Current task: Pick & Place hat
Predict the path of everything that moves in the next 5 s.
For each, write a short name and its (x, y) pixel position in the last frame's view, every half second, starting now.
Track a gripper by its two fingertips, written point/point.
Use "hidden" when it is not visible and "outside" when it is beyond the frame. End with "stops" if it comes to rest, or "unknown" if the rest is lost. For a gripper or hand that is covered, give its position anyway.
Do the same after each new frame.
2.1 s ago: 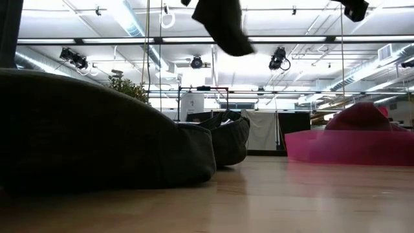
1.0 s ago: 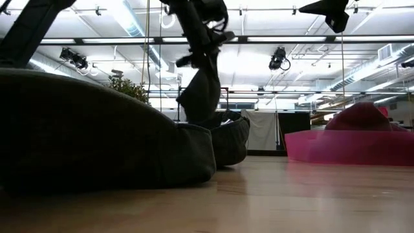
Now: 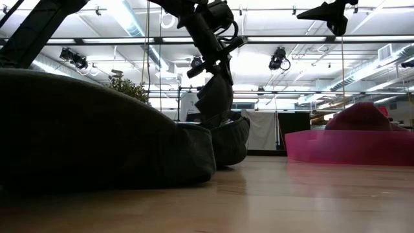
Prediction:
dark grey cap: (215, 108) (203, 112) (189, 115) (180, 115) (178, 115) (179, 115) (182, 117) (182, 125) (182, 128) (201, 128) (205, 126)
robot's left gripper: (232, 84)/(232, 84) (215, 93)/(216, 93) (192, 98)/(193, 97) (179, 100)/(179, 99) (170, 99)/(171, 99) (181, 98)/(186, 97) (193, 98)/(194, 98) (181, 128)/(181, 128) (179, 132)/(180, 132) (203, 128)/(204, 128) (207, 124)/(207, 124)

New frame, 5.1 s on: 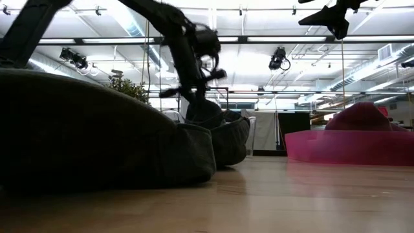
dark grey cap: (205, 125) (180, 112) (182, 115) stops
dark grey cap: (91, 133) (91, 133) (91, 133) (91, 133) (91, 133) (91, 133) (91, 133) (91, 133) (91, 133) (93, 140) (97, 151)
robot's left gripper: (204, 114)/(204, 114) (177, 92)/(178, 92) (178, 95)/(182, 94) (171, 67)/(185, 58) (170, 14)/outside (132, 3)/outside outside outside outside outside outside
robot's right gripper: (299, 3)/(298, 23) (298, 5)/(297, 25) (296, 8)/(295, 28) (297, 7)/(296, 27) (297, 7)/(296, 27) (301, 9)/(299, 29) (305, 11)/(304, 32) (302, 12)/(305, 37) outside/(303, 6) outside outside

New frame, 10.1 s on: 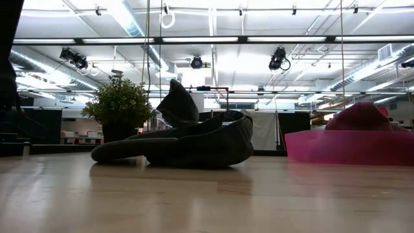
dark grey cap: hidden hidden (291, 8) (292, 9) (278, 16) (253, 25) (236, 27) (218, 54) (211, 81) (207, 105) (206, 116)
robot's right gripper: outside outside outside outside outside outside outside (222, 19)/(222, 20) (205, 58)/(205, 59) (205, 76)/(205, 77) (209, 93)/(209, 93)

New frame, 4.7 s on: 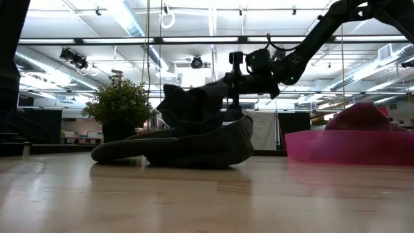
robot's right gripper: (206, 82)/(206, 83) (207, 87)/(207, 89) (203, 81)/(204, 93) (210, 51)/(208, 79) (208, 66)/(212, 89) (203, 69)/(207, 88) (202, 68)/(204, 79) (204, 75)/(204, 78) (213, 58)/(216, 83) (231, 33)/(233, 59) (276, 57)/(282, 75)

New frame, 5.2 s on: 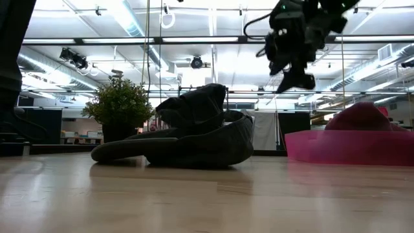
dark grey cap: (185, 145) (185, 145) (185, 145) (185, 145) (185, 145) (185, 145) (188, 145) (201, 142) (232, 82) (262, 0) hidden
robot's left gripper: (181, 2)/outside (173, 32)/(187, 16) (144, 72)/(152, 68) (120, 105)/(130, 101) (122, 131)/(134, 126) (134, 143)/(145, 136) (136, 148)/(145, 137) (139, 141)/(139, 140) (163, 81)/(163, 81) outside outside
robot's right gripper: (273, 73)/(278, 89) (276, 110)/(278, 117) (273, 98)/(274, 101) (273, 92)/(274, 94) (265, 81)/(266, 84) (262, 78)/(263, 81) (262, 77)/(262, 80) (261, 76)/(262, 78) (260, 27)/(260, 30) outside outside

